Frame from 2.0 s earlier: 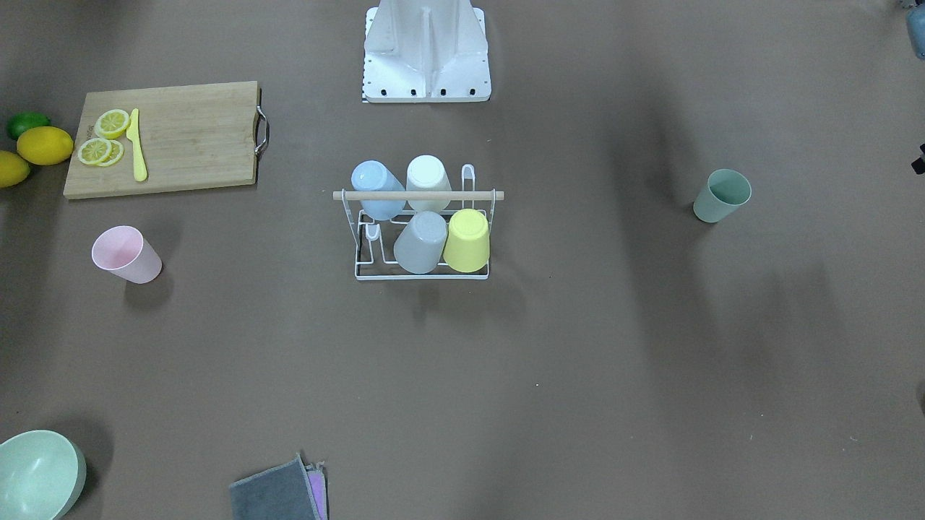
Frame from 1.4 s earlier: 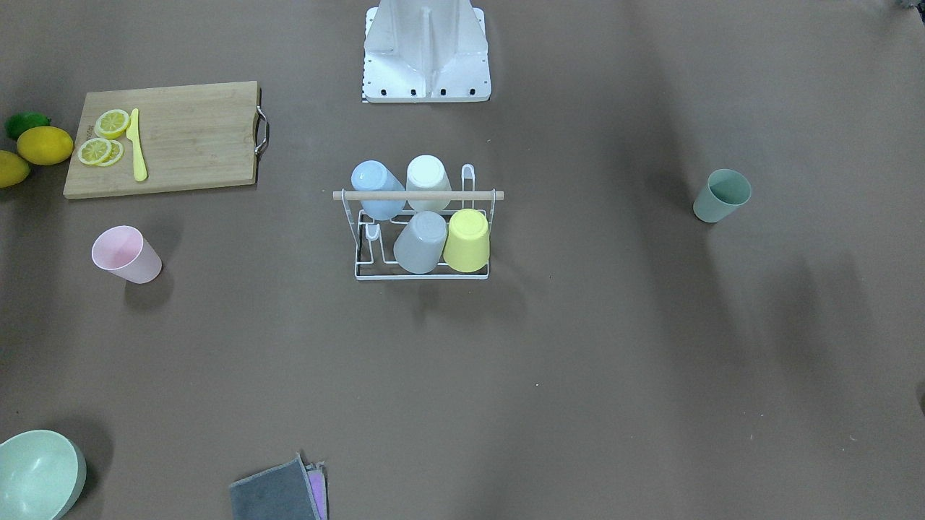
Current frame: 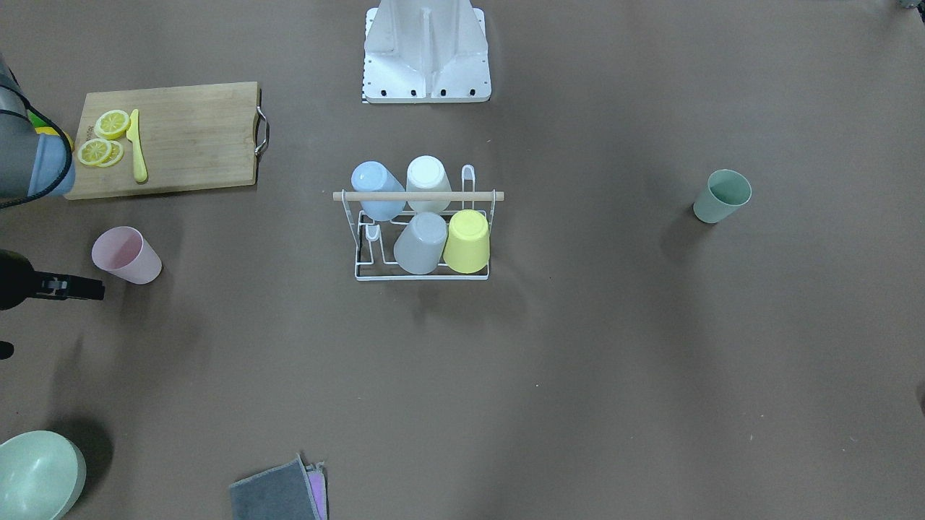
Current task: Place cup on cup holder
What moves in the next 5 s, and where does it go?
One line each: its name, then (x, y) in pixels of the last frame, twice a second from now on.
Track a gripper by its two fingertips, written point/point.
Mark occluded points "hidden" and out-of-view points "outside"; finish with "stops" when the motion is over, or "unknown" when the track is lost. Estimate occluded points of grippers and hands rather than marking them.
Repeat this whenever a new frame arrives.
robot's left gripper: outside outside (893, 289)/(831, 305) (818, 261)/(761, 274) (783, 230)/(731, 235) (763, 216)/(713, 218) (752, 205)/(704, 206) (747, 197)/(700, 197) (741, 188)/(697, 189) (729, 185)/(696, 185) (728, 185)/(694, 186)
robot's right gripper: (99, 295)/(40, 292) (130, 308)/(72, 305) (145, 306)/(87, 307) (143, 300)/(84, 301) (142, 293)/(83, 295) (150, 287)/(92, 290) (156, 275)/(99, 279) (156, 268)/(100, 272) (161, 262)/(107, 266) (159, 255)/(113, 259) (146, 258)/(106, 261)

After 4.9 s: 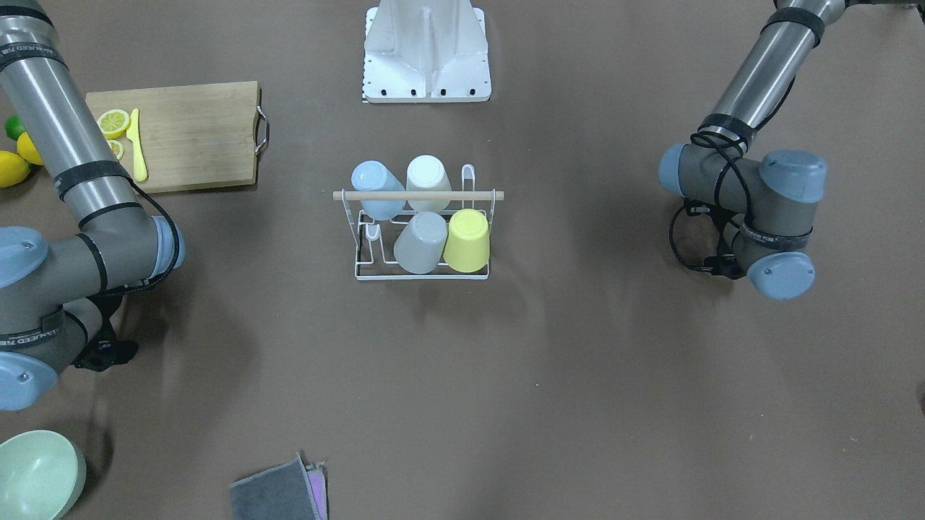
pink cup: hidden hidden (123, 293) (87, 290) (51, 287) (17, 281) (1, 247) (41, 248) (83, 250) (160, 247) (253, 246)
green cup: hidden hidden (760, 209) (781, 252) (802, 296) (817, 336) (781, 348) (676, 287) (568, 223) (494, 170) (479, 146)
robot's left gripper: (728, 185)/(694, 186) (742, 197)/(707, 199) (758, 214)/(725, 218) (796, 266)/(763, 271) (814, 321)/(781, 324) (834, 369)/(800, 367) (807, 389)/(768, 375) (737, 339)/(695, 306) (586, 255)/(543, 218) (504, 203)/(465, 171) (484, 166)/(448, 135)
robot's right gripper: (149, 255)/(110, 259) (145, 270)/(106, 276) (157, 293)/(128, 309) (150, 290)/(132, 316) (102, 279)/(96, 318) (13, 243)/(21, 300) outside/(7, 270) outside/(18, 273) (53, 211)/(73, 267) (152, 204)/(172, 253) (252, 204)/(273, 246)

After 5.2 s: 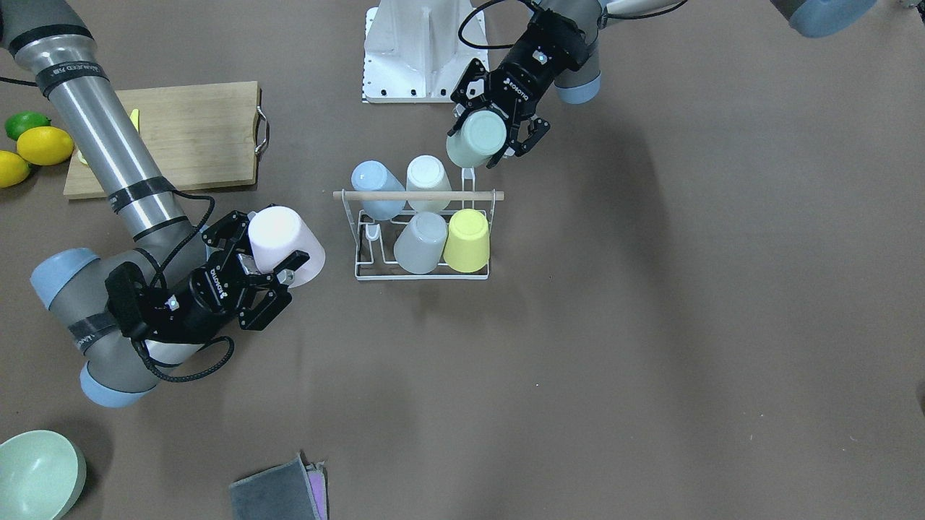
pink cup: (286, 246) (316, 242) (346, 238) (367, 222) (375, 214) (374, 216) (374, 224) (374, 232) stops
green cup: (477, 139) (478, 145) (480, 152) (482, 157) (481, 159) (478, 161) (475, 171) (473, 181) stops
robot's left gripper: (487, 166)/(451, 136) (487, 174)/(452, 147) (490, 178)/(456, 152) (494, 184)/(459, 158) (493, 184)/(459, 158) (489, 186)/(454, 161) (488, 188)/(453, 163) (511, 189)/(459, 159) (526, 194)/(471, 163) (620, 258)/(549, 241) (724, 350)/(650, 338)
robot's right gripper: (279, 208)/(300, 249) (323, 220)/(343, 260) (345, 205)/(367, 244) (368, 186)/(392, 220) (373, 182)/(398, 215) (372, 184)/(396, 218) (361, 185)/(392, 232) (343, 193)/(375, 249) (277, 217)/(326, 273) (258, 253)/(299, 271) (268, 293)/(265, 285)

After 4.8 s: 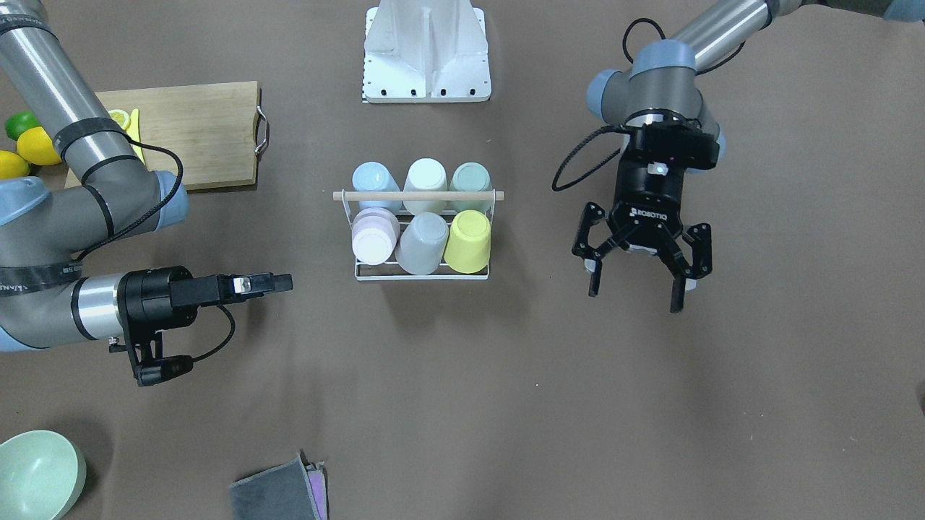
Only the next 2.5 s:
robot's left gripper: (674, 312)/(598, 297) (772, 346)/(704, 336) (857, 282)/(802, 272) (908, 229)/(855, 224) outside/(890, 198) outside/(894, 206)
robot's right gripper: (273, 281)/(289, 283) (254, 274)/(236, 263) (163, 235)/(123, 240) (110, 203)/(60, 223) (32, 228)/outside outside

